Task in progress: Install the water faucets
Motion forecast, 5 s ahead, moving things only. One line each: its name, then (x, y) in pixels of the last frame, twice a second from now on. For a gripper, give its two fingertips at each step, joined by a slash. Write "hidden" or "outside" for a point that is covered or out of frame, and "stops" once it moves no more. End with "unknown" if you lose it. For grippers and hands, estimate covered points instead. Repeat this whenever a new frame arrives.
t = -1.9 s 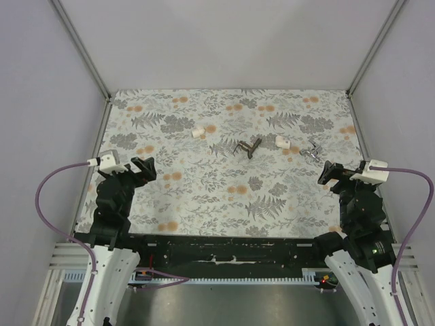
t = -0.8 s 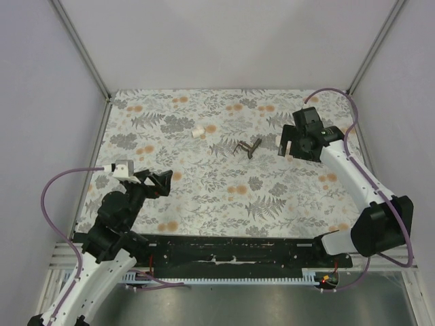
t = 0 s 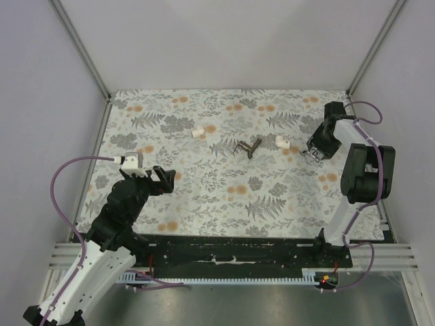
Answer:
chrome faucet: (311, 152) (311, 152) (307, 150) (268, 140) (226, 149) (217, 149) (214, 148) (210, 148) (200, 156) (187, 165) (184, 167)
left gripper: (156, 167)/(175, 171) (158, 166)/(175, 171) (164, 164)/(183, 172) (181, 158)/(203, 172) (189, 148)/(217, 166) (193, 144)/(222, 163) (197, 145)/(222, 160) (205, 150)/(218, 159) (197, 160)/(206, 167) (184, 168)/(194, 175) (181, 170)/(190, 177)
right gripper: (307, 147)/(319, 157) (310, 144)/(318, 151) (305, 145)/(312, 151) (269, 138)/(274, 143) (226, 146)/(232, 153) (218, 147)/(224, 154) (214, 146)/(221, 155) (209, 147)/(220, 158) (243, 144)/(257, 151) (276, 141)/(291, 144) (277, 141)/(289, 143)

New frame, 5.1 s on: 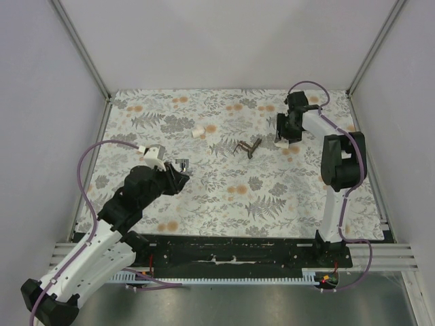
chrome faucet: (184, 167) (184, 167) (184, 167) (184, 168) (185, 169) (187, 169) (187, 168) (187, 168) (188, 168) (184, 150) (186, 136)
white plastic elbow fitting: (282, 143) hidden (270, 157) (271, 157) (272, 161) (273, 172) (269, 181) (269, 181) (267, 182) (239, 150) (221, 122)
left gripper: (181, 170)/(190, 177) (181, 170)/(190, 177) (181, 171)/(190, 178) (181, 172)/(190, 179) (182, 173)/(190, 180) (183, 174)/(192, 180) (183, 173)/(192, 179) (183, 173)/(192, 180) (185, 173)/(194, 179) (188, 157)/(194, 161) (192, 144)/(198, 146)
right gripper: (277, 141)/(288, 143) (273, 174)/(281, 176) (266, 157)/(281, 156) (262, 158)/(277, 151) (264, 165)/(279, 157) (264, 173)/(281, 169) (257, 179)/(278, 176) (259, 181)/(277, 179) (260, 180)/(274, 178) (230, 143)/(242, 149) (216, 113)/(224, 121)

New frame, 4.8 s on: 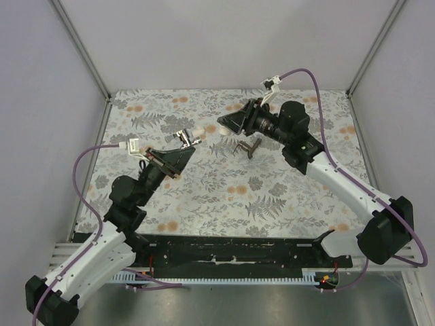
chrome faucet: (184, 139) (189, 132) (187, 126) (189, 128) (188, 126) (188, 124) (194, 127) (200, 131) (204, 138) (203, 141) (200, 145)
white plastic elbow fitting: (225, 129) (216, 115) (209, 119) (209, 117) (208, 116) (207, 115) (209, 114) (210, 115) (210, 120) (209, 123) (207, 127)
left gripper: (190, 147)/(196, 149) (195, 140)/(200, 142) (194, 134)/(200, 137) (194, 133)/(200, 136) (193, 131)/(199, 133) (192, 128)/(199, 130) (193, 126)/(199, 132) (193, 125)/(199, 135) (192, 127)/(198, 140) (190, 128)/(196, 141) (188, 133)/(194, 146)
right gripper: (217, 120)/(226, 128) (214, 104)/(220, 113) (209, 107)/(215, 117) (210, 105)/(215, 116) (210, 104)/(215, 116) (209, 103)/(213, 115) (209, 101)/(215, 115) (210, 102)/(216, 117) (208, 107)/(216, 121) (207, 111)/(215, 124) (204, 115)/(213, 129)

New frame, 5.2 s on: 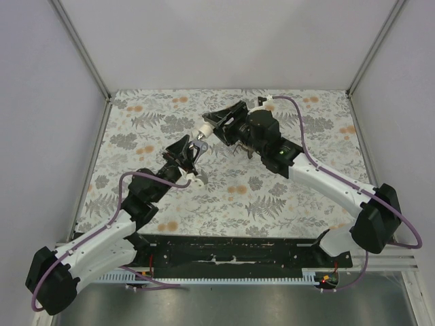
chrome faucet: (198, 147) (194, 144) (183, 135) (187, 127) (193, 124) (198, 122) (198, 124) (197, 127) (191, 126) (190, 125) (185, 122)
white plastic elbow fitting: (206, 129) (201, 131) (199, 130) (210, 127) (219, 128) (224, 129) (220, 131) (215, 140) (208, 141) (207, 139) (202, 135)
left gripper: (188, 135)/(194, 147) (188, 144)/(194, 149) (185, 141)/(192, 144) (191, 135)/(198, 138) (197, 133)/(203, 137) (200, 130)/(206, 134) (200, 128)/(204, 134) (196, 128)/(200, 133) (189, 126)/(192, 130) (188, 125)/(190, 129) (183, 122)/(187, 127)
right gripper: (203, 116)/(213, 130) (198, 117)/(211, 133) (226, 128)/(221, 144) (234, 128)/(227, 152) (226, 121)/(224, 149) (216, 120)/(216, 141) (214, 124)/(212, 138) (212, 126)/(210, 137) (214, 130)/(210, 145) (207, 134)/(199, 153) (202, 134)/(194, 146)

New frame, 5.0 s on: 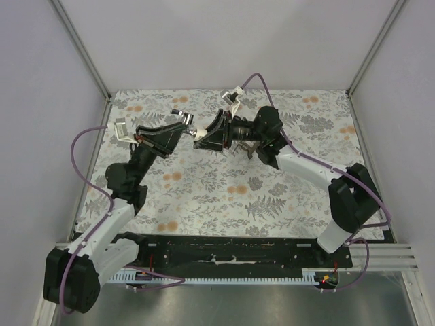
chrome faucet: (184, 122) (184, 126) (199, 132) (204, 145) (204, 150) (206, 151) (207, 155) (206, 158) (202, 157) (196, 153) (200, 156)
white plastic elbow fitting: (201, 135) (207, 134) (222, 136) (228, 145) (224, 150) (225, 151) (222, 150) (219, 147) (213, 143) (199, 137) (198, 138)
left gripper: (183, 122)/(186, 126) (185, 132)/(197, 143) (179, 125)/(192, 145) (193, 125)/(200, 147) (211, 137)/(214, 158) (211, 145)/(215, 160) (207, 149)/(213, 160) (203, 153)/(213, 161) (199, 155)/(208, 160) (193, 153)/(201, 159) (196, 156)/(203, 164)
right gripper: (201, 134)/(194, 146) (205, 134)/(200, 146) (223, 135)/(217, 149) (230, 140)/(224, 158) (227, 143)/(223, 162) (229, 144)/(225, 163) (225, 143)/(220, 162) (220, 141)/(214, 154) (214, 137)/(209, 144) (213, 132)/(209, 139) (215, 132)/(215, 144)

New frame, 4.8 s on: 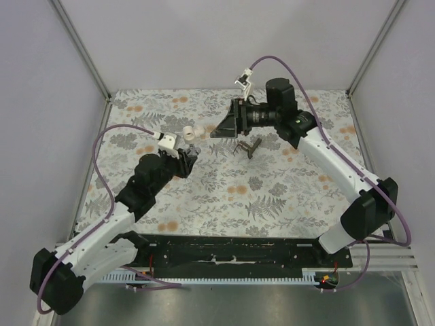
chrome faucet: (192, 151) (208, 163) (215, 166) hidden hidden (210, 173) (213, 173) (219, 174) (217, 167) (214, 158) (217, 150)
white plastic elbow fitting: (189, 133) (208, 144) (217, 146) (214, 136) (211, 132) (219, 148) (230, 158) (239, 159) (234, 153) (225, 147) (227, 137)
left gripper: (188, 152)/(197, 158) (204, 160)/(211, 171) (211, 162)/(217, 174) (208, 154)/(216, 163) (205, 150)/(214, 157) (207, 161)/(214, 170) (215, 168)/(218, 178) (224, 168)/(225, 179) (220, 162)/(224, 172) (214, 154)/(221, 163) (201, 150)/(215, 164)
right gripper: (214, 130)/(210, 137) (216, 135)/(221, 152) (216, 135)/(220, 155) (213, 131)/(210, 141) (214, 128)/(210, 135) (227, 127)/(226, 147) (234, 136)/(237, 161) (233, 150)/(241, 172) (233, 148)/(233, 163) (227, 142)/(223, 152) (228, 134)/(224, 141)

